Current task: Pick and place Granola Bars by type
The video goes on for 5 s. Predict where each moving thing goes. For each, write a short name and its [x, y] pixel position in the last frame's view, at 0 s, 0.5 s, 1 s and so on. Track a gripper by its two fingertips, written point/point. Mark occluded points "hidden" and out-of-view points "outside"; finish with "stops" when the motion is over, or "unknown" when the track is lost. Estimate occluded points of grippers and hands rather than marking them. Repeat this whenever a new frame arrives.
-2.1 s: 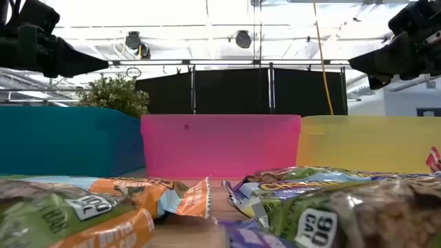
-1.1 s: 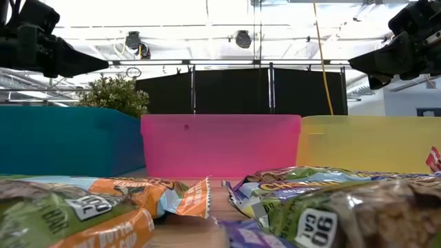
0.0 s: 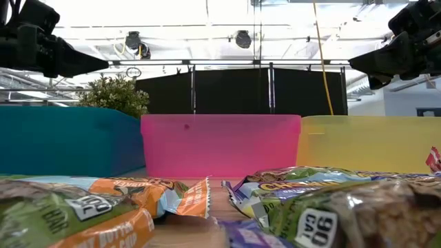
robot's left gripper: [109, 66]/[109, 66] [109, 66]/[109, 66] [109, 66]/[109, 66] [109, 66]/[109, 66] [109, 66]/[109, 66] [110, 58]/[110, 58] [110, 45]/[109, 44] [80, 22]/[79, 21] outside outside outside

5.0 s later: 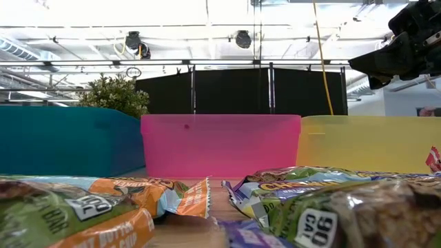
robot's left gripper: outside outside outside outside outside [84, 91]/[81, 91] [64, 143]/[63, 143] [54, 150]/[40, 151] [56, 64]/[56, 42] outside outside
robot's right gripper: [354, 89]/[354, 89] [354, 88]/[354, 88] [354, 88]/[354, 88] [354, 88]/[354, 88] [351, 89]/[351, 89] [348, 79]/[348, 79] stops

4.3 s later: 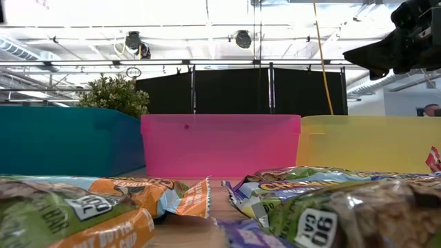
orange and light blue granola bar: [117, 196] [119, 197] [120, 197] [121, 197] [121, 197] [127, 196] stops
robot's left gripper: outside outside outside outside outside outside [61, 53]/[56, 53] [73, 132]/[69, 134] [61, 146]/[56, 149] [63, 144]/[50, 150] [65, 109]/[48, 115]

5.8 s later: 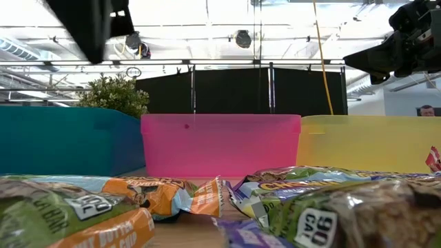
orange and light blue granola bar: [128, 196] [128, 196] [129, 195] [130, 194] [131, 193] [112, 142] [93, 90] [74, 39] hidden hidden hidden
robot's left gripper: [101, 67]/[96, 59] [116, 42]/[107, 33] [148, 100]/[101, 80] [126, 169]/[58, 195] [95, 233]/outside [99, 180]/[90, 182] [118, 19]/[114, 14] [88, 52]/[86, 52] [58, 139]/[56, 140] [56, 139]/[44, 145] [74, 101]/[50, 101]

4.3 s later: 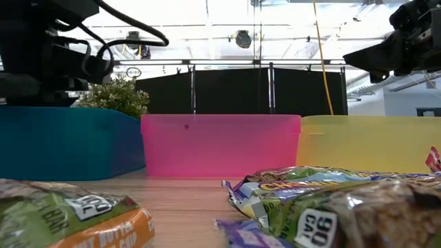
green and orange granola bar: [68, 218] [68, 218] [68, 218] [68, 218] [72, 216] [72, 171] [67, 57] [56, 51] [47, 102] hidden hidden
robot's left gripper: [55, 152]/[50, 155] [68, 120]/[46, 128] [111, 36]/outside [36, 143]/outside [44, 237]/outside outside [73, 18]/[62, 12] [77, 47]/[71, 46] [48, 137]/[41, 139] [61, 148]/[55, 149] [58, 142]/[43, 143]

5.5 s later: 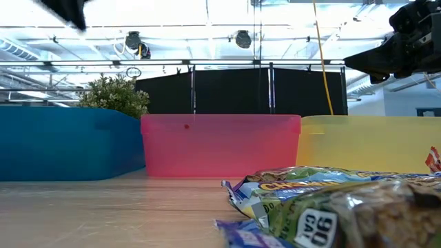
robot's left gripper: [88, 33]/[75, 25] outside outside [76, 31]/[76, 31] [92, 58]/[91, 58] [98, 50]/[98, 50] [100, 42]/[98, 41] [96, 34]/[96, 34] stops
robot's right gripper: [349, 85]/[349, 85] [348, 85]/[348, 85] [348, 85]/[348, 85] [348, 85]/[348, 85] [346, 68]/[346, 68] [316, 27]/[316, 27] [247, 18]/[247, 18] [286, 150]/[275, 146] [429, 125]/[374, 124] outside outside

